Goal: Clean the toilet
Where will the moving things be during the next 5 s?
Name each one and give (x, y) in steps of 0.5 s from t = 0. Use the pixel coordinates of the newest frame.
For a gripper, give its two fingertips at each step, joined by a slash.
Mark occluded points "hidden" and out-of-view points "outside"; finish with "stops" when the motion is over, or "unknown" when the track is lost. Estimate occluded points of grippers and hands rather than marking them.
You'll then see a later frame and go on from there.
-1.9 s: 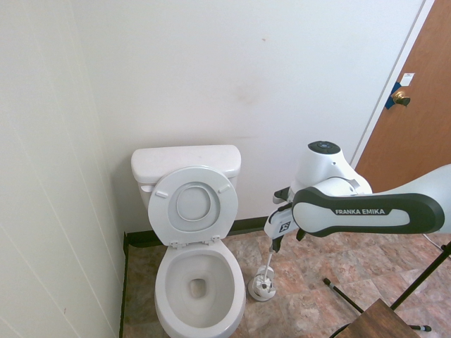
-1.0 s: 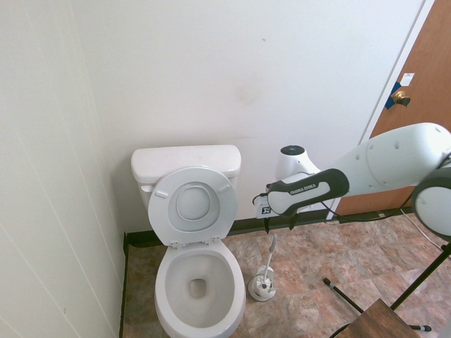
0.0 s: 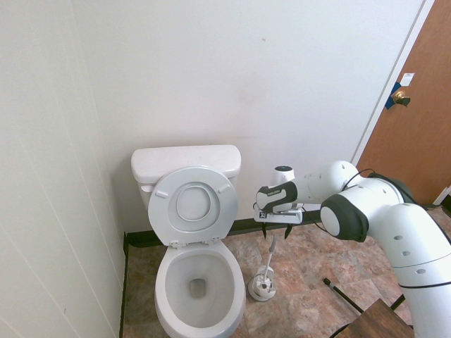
white toilet brush: (267, 268) (267, 268) (267, 268) (267, 268) (267, 268) (266, 268) (267, 266) (272, 251) (273, 234) (241, 237) (214, 248)
robot gripper: (265, 239)/(285, 239) (264, 242)/(284, 244) (265, 245)/(281, 246) (267, 246)/(278, 247) (269, 247)/(276, 248) (269, 250)/(273, 250) (269, 249)/(274, 249) (275, 229)/(281, 228) (276, 215)/(283, 213) (243, 216)/(248, 214) (214, 227)/(218, 225)

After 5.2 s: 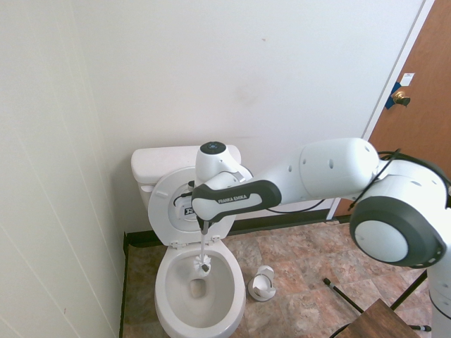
white toilet brush: (203, 252) (198, 259) (187, 270) (190, 278) (204, 284) (216, 273) (211, 262) (200, 263) (198, 262) (212, 242) (257, 229)
robot gripper: (203, 232)/(206, 230) (196, 244)/(199, 242) (184, 255)/(187, 253) (187, 267)/(190, 265) (205, 277)/(209, 275) (221, 265)/(225, 264) (215, 250)/(219, 249) (202, 248)/(206, 247) (199, 245)/(202, 243) (214, 224)/(219, 222) (260, 210)/(266, 208)

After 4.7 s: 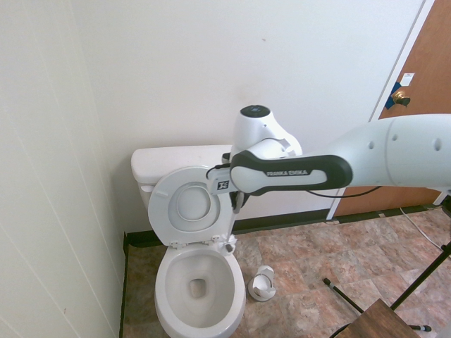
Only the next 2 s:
white toilet brush: (230, 230) (270, 229) (271, 240) (270, 251) (268, 260)
robot gripper: (235, 211)/(240, 208) (273, 209)/(279, 208) (273, 220)/(279, 219) (270, 231)/(276, 231) (268, 239)/(274, 239)

